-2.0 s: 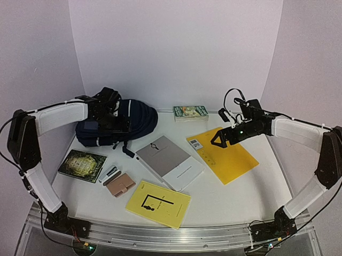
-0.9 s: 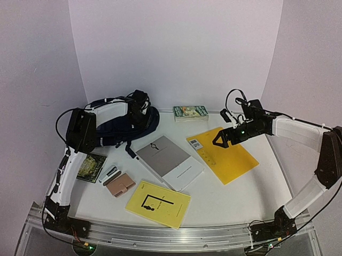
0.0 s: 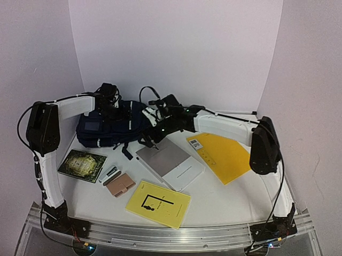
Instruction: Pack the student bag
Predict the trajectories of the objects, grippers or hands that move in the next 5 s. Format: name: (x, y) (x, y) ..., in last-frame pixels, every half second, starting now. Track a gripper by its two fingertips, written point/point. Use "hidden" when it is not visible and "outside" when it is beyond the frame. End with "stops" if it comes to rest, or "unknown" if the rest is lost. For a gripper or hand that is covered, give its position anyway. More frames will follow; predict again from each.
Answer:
navy backpack: (116, 123) (116, 123) (116, 123) (116, 123) (120, 124) (128, 126) (132, 128) (133, 127) (147, 130) (154, 133) (156, 135)
grey and white book: (170, 163) (170, 163) (184, 166) (207, 171) (223, 174) (232, 176) stops
yellow plastic folder: (222, 155) (222, 155) (226, 153) (234, 148) (238, 145) (241, 144) stops
green illustrated paperback: (191, 113) (191, 113) (191, 113) (191, 113) (191, 113) (191, 113) (191, 113) (191, 113) (196, 115) (198, 116) (198, 116)
left gripper: (128, 120)/(129, 113) (122, 124)/(123, 115) (126, 122)/(127, 114) (135, 121)/(137, 115) (144, 125)/(146, 121) (150, 132)/(151, 130) (161, 128)/(163, 125) (173, 135)/(175, 132) (181, 144)/(182, 141) (177, 145)/(180, 141) (163, 145)/(164, 138)
right gripper: (138, 141)/(144, 140) (133, 156)/(137, 159) (146, 158)/(150, 161) (171, 159)/(174, 162) (188, 160)/(191, 164) (196, 161)/(200, 164) (198, 144)/(203, 143) (205, 128)/(212, 125) (206, 132)/(213, 131) (203, 139)/(209, 138) (190, 148)/(196, 147)

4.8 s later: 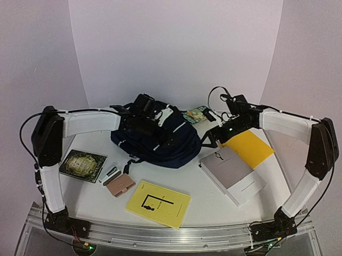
navy backpack: (156, 135) (156, 135) (156, 135) (156, 134) (157, 131) (157, 130) stops
left gripper: (172, 144)/(174, 138) (144, 146)/(145, 138) (126, 147)/(127, 139) (126, 149)/(127, 140) (128, 151)/(128, 147) (134, 150)/(134, 147) (139, 150)/(139, 147) (139, 149)/(139, 147) (139, 152)/(139, 150) (137, 151)/(137, 149) (134, 148)/(134, 146)
right gripper: (200, 145)/(206, 143) (169, 154)/(176, 154) (151, 157)/(158, 160) (152, 154)/(158, 158) (159, 140)/(161, 141) (160, 134)/(162, 135) (160, 131)/(162, 132) (160, 130)/(162, 132) (158, 126)/(160, 127) stops

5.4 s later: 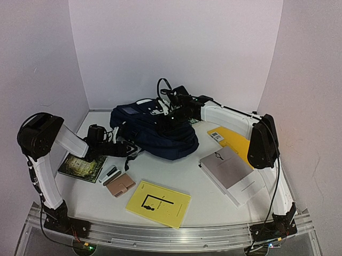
navy backpack: (156, 129) (156, 129) (156, 129) (155, 130) (153, 131) (151, 132) (147, 133) stops
left gripper: (137, 150)/(137, 148) (137, 146)/(137, 144) (140, 150)/(139, 145) (144, 153)/(143, 148) (148, 155)/(147, 151) (151, 156)/(151, 154) (160, 159)/(160, 156) (167, 159)/(167, 155) (157, 156)/(158, 151) (142, 149)/(143, 144) (138, 148)/(139, 142)
right gripper: (156, 127)/(158, 129) (156, 127)/(159, 128) (157, 126)/(159, 127) (161, 131)/(164, 133) (168, 139)/(170, 140) (175, 146)/(177, 148) (173, 148)/(176, 149) (177, 143)/(180, 145) (174, 146)/(179, 149) (165, 160)/(170, 166) (163, 162)/(166, 166)

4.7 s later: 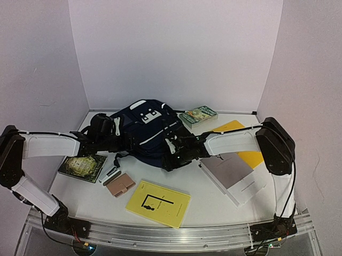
left gripper: (138, 148)/(139, 142) (138, 148)/(139, 142) (143, 152)/(143, 147) (147, 157)/(149, 153) (152, 162)/(154, 158) (146, 158)/(148, 155) (145, 151)/(147, 149) (149, 157)/(151, 155) (145, 160)/(146, 158) (146, 159)/(148, 157) (154, 158)/(156, 156)
right gripper: (163, 164)/(167, 170) (163, 161)/(166, 164) (167, 158)/(170, 161) (169, 156)/(171, 159) (171, 155)/(173, 157) (178, 152)/(179, 154) (165, 157)/(169, 160) (170, 156)/(172, 158) (179, 149)/(181, 152) (178, 150)/(181, 154) (176, 153)/(178, 156)

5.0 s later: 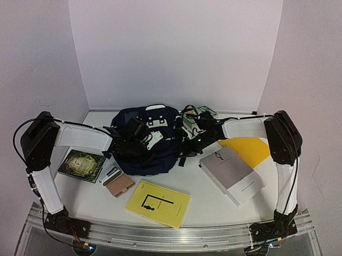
navy backpack: (146, 140) (151, 137) (146, 140) (145, 140) (144, 139) (144, 137) (143, 133) stops
yellow plastic folder: (241, 143) (241, 143) (241, 143) (241, 143) (241, 143) (241, 143) (241, 143) (241, 143) (241, 143) (239, 141) (237, 137)
left gripper: (154, 158)/(156, 156) (148, 159)/(150, 157) (162, 156)/(163, 154) (156, 156)/(158, 154) (153, 155)/(154, 153) (155, 151)/(157, 148) (163, 144)/(166, 140) (168, 141)/(171, 135) stops
right gripper: (176, 153)/(178, 156) (186, 149)/(188, 151) (175, 152)/(177, 155) (178, 147)/(180, 149) (183, 137)/(185, 138) (199, 130)/(204, 133) (230, 135)/(241, 139) (247, 143)/(259, 150) (248, 153)/(257, 164) (247, 156)/(253, 165) (247, 152)/(250, 158)

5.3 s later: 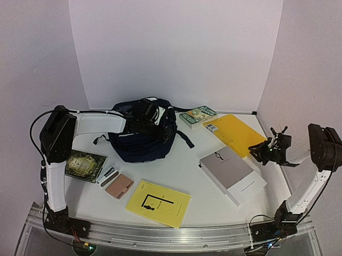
yellow plastic folder: (236, 134) (235, 133) (233, 127) (230, 117) (216, 111) (199, 107) (192, 105) (189, 109) (187, 116) (189, 121) (191, 122)
left gripper: (167, 141)/(170, 135) (167, 141)/(170, 135) (170, 137)/(172, 130) (175, 130)/(176, 121) (170, 126)/(169, 122) (164, 122)/(159, 126) (161, 120)/(159, 122) (161, 122)/(159, 123) (160, 126)/(158, 126) (160, 128)/(158, 128) (161, 129)/(159, 129)
right gripper: (248, 148)/(250, 152) (246, 146)/(248, 149) (245, 137)/(246, 139) (244, 121)/(245, 123) (237, 115)/(238, 116) (227, 111)/(229, 112) (226, 112)/(227, 113) (225, 113)/(228, 118) (222, 121)/(229, 132) (220, 133)/(229, 141) (220, 134)/(229, 140)

